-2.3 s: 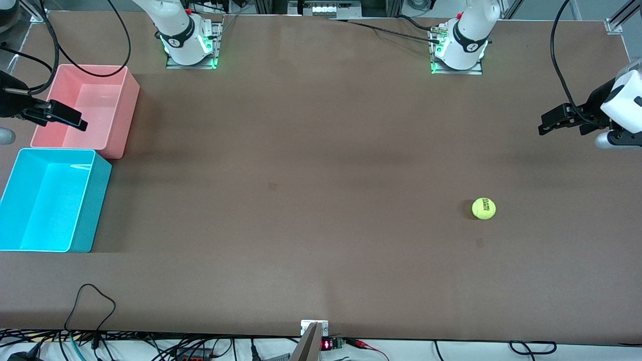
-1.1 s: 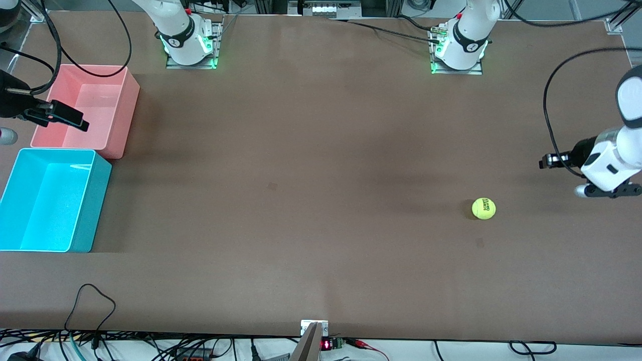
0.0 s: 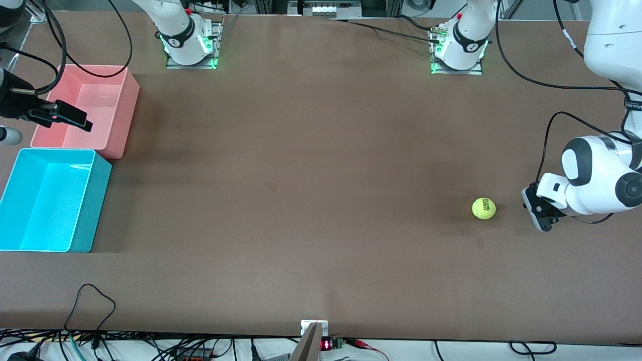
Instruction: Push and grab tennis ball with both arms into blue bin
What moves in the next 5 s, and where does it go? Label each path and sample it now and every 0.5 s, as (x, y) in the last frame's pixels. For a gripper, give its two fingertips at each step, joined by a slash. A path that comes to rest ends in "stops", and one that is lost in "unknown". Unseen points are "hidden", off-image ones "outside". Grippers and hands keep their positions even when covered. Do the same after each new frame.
yellow tennis ball: (483, 209) (446, 197) (408, 186) (366, 173) (313, 156) (265, 141) (233, 129) (226, 126) (228, 130) (232, 134) (236, 135)
robot's left gripper: (526, 205)/(527, 205) (519, 210)/(519, 211) (446, 210)/(446, 211) (490, 220)/(490, 221) (514, 224)/(514, 225) (517, 219)/(517, 219) (529, 215)/(529, 216) (544, 213)/(544, 213) (560, 202)/(560, 202) (568, 172)/(581, 173) (554, 161)/(592, 162)
robot's right gripper: (53, 125)/(89, 128) (72, 131)/(107, 134) (116, 139)/(149, 139) (139, 141)/(168, 139) (167, 120)/(193, 116) (197, 108)/(221, 101) (208, 118)/(231, 111) (209, 121)/(232, 114) (209, 125)/(232, 118) (217, 135)/(240, 127) (219, 136)/(242, 128)

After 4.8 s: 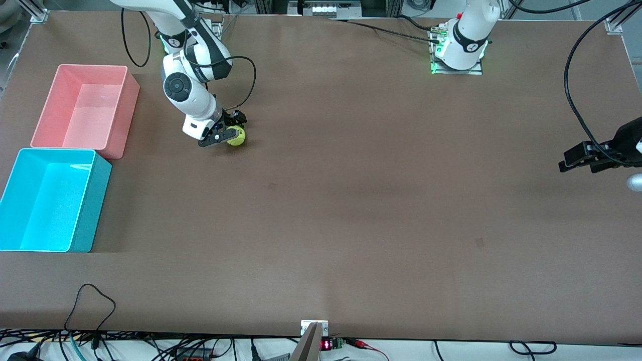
yellow tennis ball: (236, 135) (236, 135) (237, 134) (237, 134) (237, 134) (211, 140) (169, 150) (127, 160) (100, 164) (84, 164) (68, 164)
robot's left gripper: (562, 168)/(589, 169) (551, 149)/(589, 148) (549, 139)/(587, 138) stops
robot's right gripper: (218, 135)/(241, 127) (223, 140)/(246, 131) (226, 140)/(249, 131) (226, 138)/(248, 129) (227, 138)/(247, 129) (230, 140)/(245, 134) (198, 162)/(215, 158) (135, 167)/(155, 164) (64, 162)/(84, 159) (43, 162)/(65, 160) (59, 164)/(78, 162)

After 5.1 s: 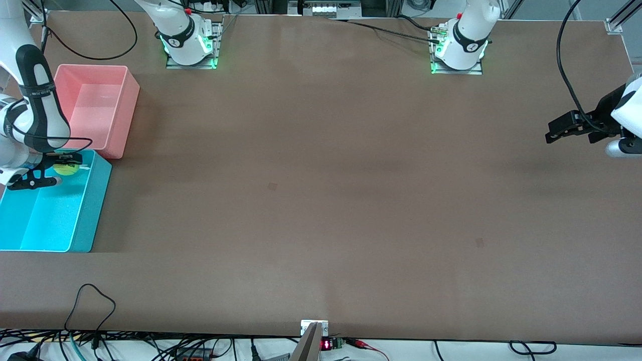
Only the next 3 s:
robot's right gripper: (60, 164)/(79, 162) (63, 166)/(83, 164) (59, 166)/(86, 163) (29, 175)/(63, 171) (25, 156)/(64, 147) (56, 132)/(98, 126) (57, 133)/(99, 127)

